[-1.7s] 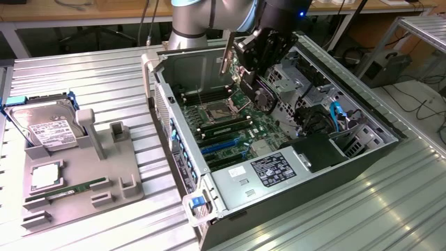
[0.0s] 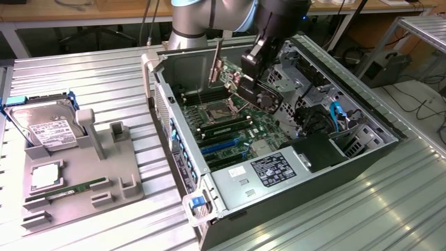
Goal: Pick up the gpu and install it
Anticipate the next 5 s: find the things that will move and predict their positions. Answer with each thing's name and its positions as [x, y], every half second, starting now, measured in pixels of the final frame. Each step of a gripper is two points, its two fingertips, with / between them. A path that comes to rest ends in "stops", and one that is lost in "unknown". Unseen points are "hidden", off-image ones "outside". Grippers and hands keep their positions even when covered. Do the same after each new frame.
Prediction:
graphics card with black fan: [247, 85] [247, 87] [246, 88] [245, 89] [244, 91] [243, 93] [243, 95] [242, 97] [242, 99] [240, 102] [235, 106]
gripper: [254, 83]/[250, 87] [253, 85]/[250, 89] [252, 86]/[250, 91] [251, 88]/[250, 92] [250, 89]/[250, 94] [250, 91]/[250, 96] [249, 92]/[250, 97] [249, 92]/[251, 98] [249, 93]/[252, 99] [246, 97]/[249, 102] [239, 102]/[242, 107]

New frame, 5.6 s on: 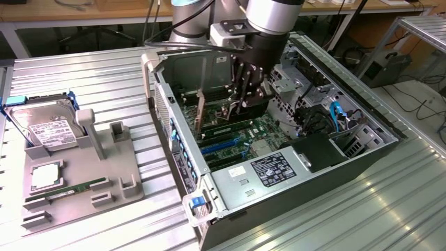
graphics card with black fan: [233, 111] [231, 115] [230, 116] [230, 117] [228, 120] [226, 123] [225, 127] [224, 130] [222, 134] [221, 136] [221, 137]
gripper: [238, 106]/[241, 112] [233, 110]/[236, 116] [233, 111]/[236, 116] [232, 111]/[236, 117] [231, 113]/[235, 119] [229, 116]/[232, 122] [229, 119]/[232, 125] [226, 124]/[229, 130] [225, 127]/[228, 133] stops

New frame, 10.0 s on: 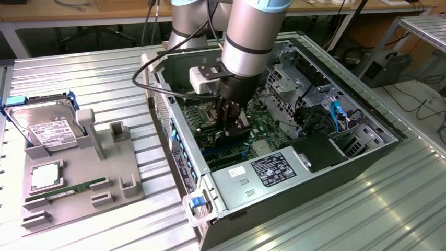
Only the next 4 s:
gripper: [220, 129]/[226, 139] [221, 122]/[227, 133] [223, 127]/[224, 128] [222, 129]/[222, 129] stops

